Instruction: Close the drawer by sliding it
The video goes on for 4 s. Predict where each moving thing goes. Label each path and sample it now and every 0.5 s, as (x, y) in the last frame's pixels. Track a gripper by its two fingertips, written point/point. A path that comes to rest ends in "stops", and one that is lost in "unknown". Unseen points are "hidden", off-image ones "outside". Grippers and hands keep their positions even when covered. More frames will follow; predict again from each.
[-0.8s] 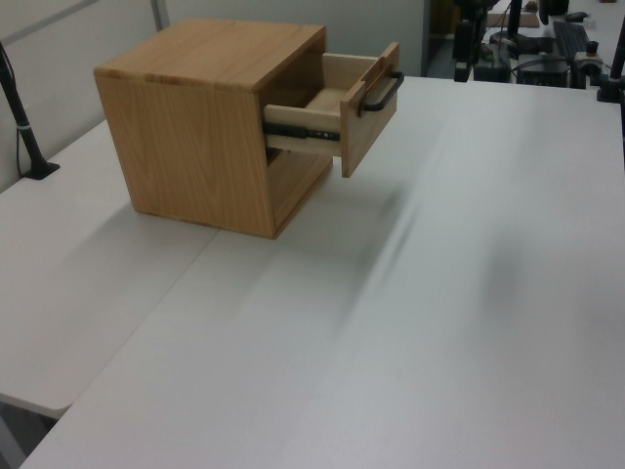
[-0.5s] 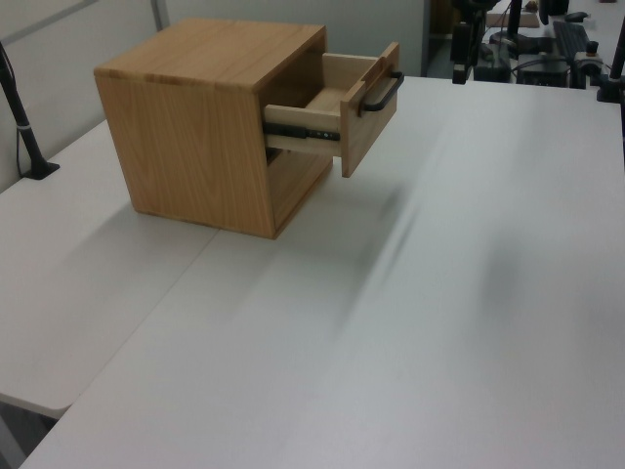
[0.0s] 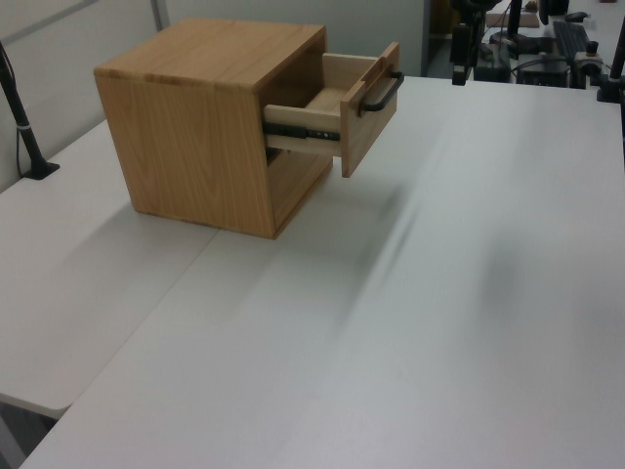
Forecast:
wooden drawer with black handle: (338, 107) (338, 107) (338, 107) (338, 107) (323, 104) (297, 100) (286, 97) stops
gripper: (470, 67)/(459, 84) (465, 83)/(461, 88) (450, 104)/(450, 104) (418, 121)/(418, 121) (374, 123)/(374, 123) (329, 112)/(329, 112) (310, 104)/(310, 104) (334, 121)/(333, 121) (408, 116)/(408, 116)

